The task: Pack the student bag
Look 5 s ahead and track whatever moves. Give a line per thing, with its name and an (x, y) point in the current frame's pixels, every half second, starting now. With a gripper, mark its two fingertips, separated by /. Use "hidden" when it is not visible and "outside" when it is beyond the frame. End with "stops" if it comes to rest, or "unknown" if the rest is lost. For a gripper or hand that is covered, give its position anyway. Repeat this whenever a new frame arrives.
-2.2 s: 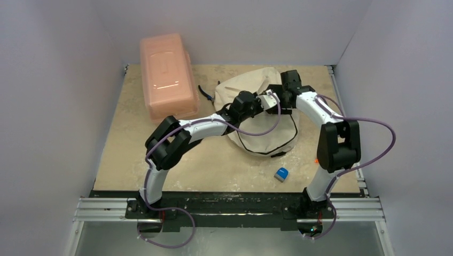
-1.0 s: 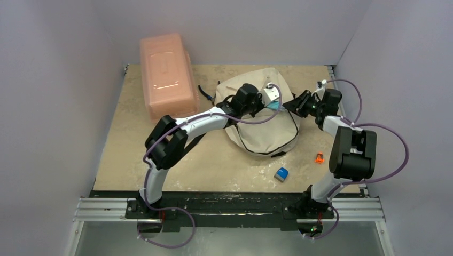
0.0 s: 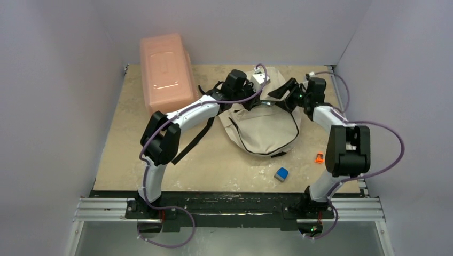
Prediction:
blue eraser: (282, 174) (282, 174) (282, 174) (283, 172) (270, 117) hidden hidden hidden hidden hidden hidden
robot's right gripper: (270, 94)/(277, 103) (276, 159)/(292, 168) (275, 168)/(289, 179) (279, 168)/(286, 174) (267, 112)/(274, 117) (263, 100)/(268, 104) (259, 94)/(268, 99) (259, 102)/(275, 107) (265, 105)/(271, 106) (266, 96)/(266, 96) (267, 98)/(268, 99)

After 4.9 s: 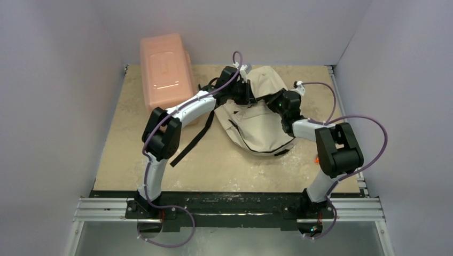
small orange sharpener: (319, 158) (319, 158) (319, 158) (318, 157) (319, 156) (317, 156) (313, 154) (302, 146) (285, 132) (267, 118) (260, 105)
robot's right gripper: (266, 96)/(267, 97) (279, 108)/(295, 117) (331, 151)/(336, 171) (314, 140)/(323, 157) (312, 135)/(324, 149) (307, 144)/(319, 160) (304, 146)/(312, 160) (308, 146)/(314, 157) (315, 137)/(318, 141) (266, 111)/(269, 113) (259, 100)/(260, 102)

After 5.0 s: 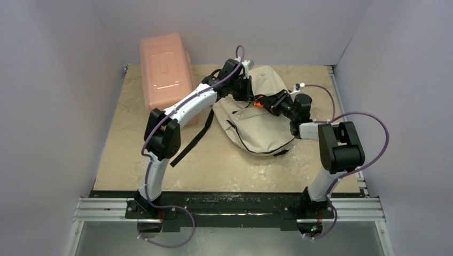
robot's left gripper: (256, 102)/(256, 102) (253, 98)/(253, 98) (254, 101)/(254, 101) (252, 100)/(252, 100) (251, 105)/(251, 105) (236, 108)/(246, 108) (203, 126)/(213, 125) (203, 129)/(212, 129) (205, 131)/(214, 130) (213, 131)/(221, 129) (230, 124)/(237, 120)
robot's right gripper: (259, 99)/(260, 102) (252, 93)/(259, 97) (258, 102)/(263, 103) (255, 97)/(256, 98) (259, 100)/(261, 102) (259, 95)/(275, 96) (227, 112)/(233, 101) (228, 114)/(232, 101) (230, 113)/(232, 102) (231, 105)/(231, 105) (236, 104)/(236, 104)

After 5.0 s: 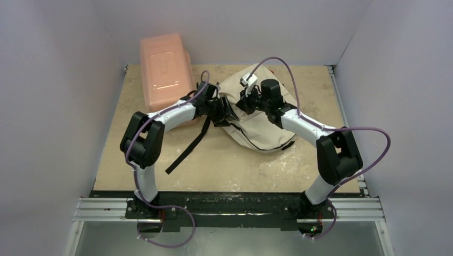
robot's left gripper: (231, 125)/(238, 120) (232, 124)/(238, 121) (232, 125)/(237, 121) (232, 124)/(237, 121) (232, 124)/(237, 121) (231, 126)/(237, 121) (231, 126)/(238, 120) (224, 123)/(232, 119) (243, 110)/(252, 111) (246, 110)/(246, 110) (240, 117)/(240, 117)
robot's right gripper: (236, 105)/(236, 105) (235, 110)/(238, 105) (237, 117)/(240, 109) (238, 117)/(240, 110) (237, 111)/(237, 111) (240, 109)/(240, 109) (253, 99)/(253, 99) (256, 94)/(256, 94) (253, 93)/(253, 93) (267, 88)/(267, 88) (260, 84)/(266, 84)

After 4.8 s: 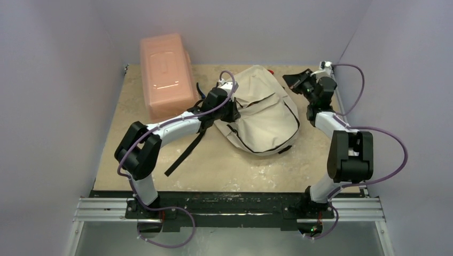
beige backpack: (258, 112) (258, 112) (258, 112) (258, 112) (258, 112) (258, 112) (258, 113) (257, 114) (260, 111) (272, 100) (291, 82)
robot's left gripper: (240, 117)/(240, 117) (240, 116)/(240, 116) (240, 116)/(240, 116) (240, 116)/(240, 116) (240, 115)/(240, 115) (240, 116)/(240, 116) (235, 119)/(239, 119) (228, 114)/(237, 115) (224, 113)/(234, 115) (220, 109)/(230, 111) (217, 109)/(227, 112)
robot's right gripper: (283, 76)/(283, 76) (243, 97)/(248, 93) (235, 106)/(240, 101) (236, 104)/(239, 101) (250, 100)/(250, 100) (285, 90)/(285, 90) (296, 81)/(306, 85) (283, 128)/(296, 136) (282, 133)/(282, 133) (297, 59)/(297, 59) (305, 35)/(305, 35)

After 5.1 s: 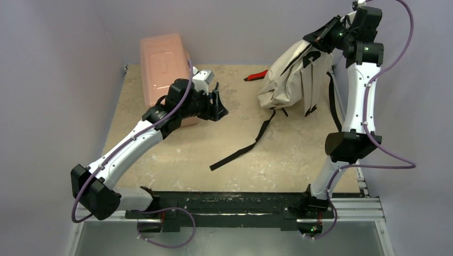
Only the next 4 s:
beige backpack: (297, 77) (295, 81) (310, 95) (306, 86) (303, 90) (304, 88) stops
robot's left gripper: (217, 109)/(227, 112) (218, 110)/(228, 113) (217, 110)/(227, 112) (218, 110)/(228, 113) (218, 110)/(228, 113) (219, 110)/(228, 113) (220, 111)/(229, 113) (209, 90)/(221, 96) unknown
robot's right gripper: (305, 35)/(305, 35) (312, 32)/(312, 32) (316, 54)/(318, 57) (311, 40)/(314, 43) (302, 48)/(309, 52) (307, 44)/(323, 53) (317, 44)/(338, 53) (371, 61)/(402, 68) unknown

